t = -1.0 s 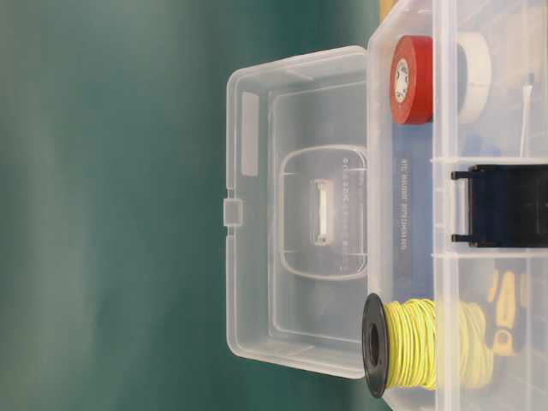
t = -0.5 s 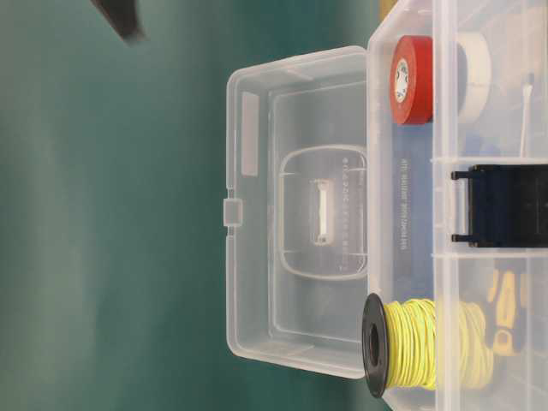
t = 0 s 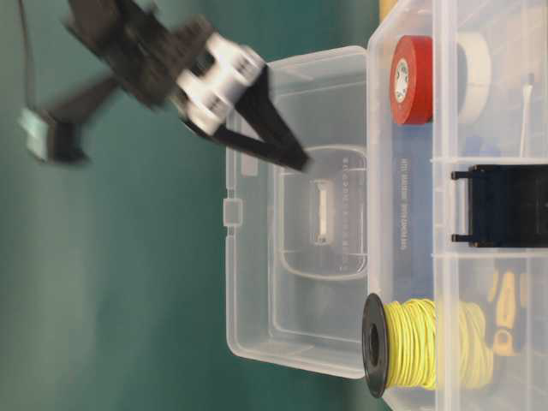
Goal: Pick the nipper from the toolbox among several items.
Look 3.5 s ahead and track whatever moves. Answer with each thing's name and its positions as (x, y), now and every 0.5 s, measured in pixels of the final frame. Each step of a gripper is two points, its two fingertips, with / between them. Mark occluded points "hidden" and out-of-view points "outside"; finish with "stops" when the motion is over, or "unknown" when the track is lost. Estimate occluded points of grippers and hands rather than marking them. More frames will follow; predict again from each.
blue-handled nipper pliers: (485, 214) (485, 214) (476, 214) (432, 213) (293, 218) (393, 229) hidden hidden
black robot gripper: (304, 167)/(309, 161) (449, 190)/(442, 187) (477, 190)/(467, 186) (429, 197)/(423, 192) (292, 196)/(286, 192) (387, 195)/(380, 189) outside outside

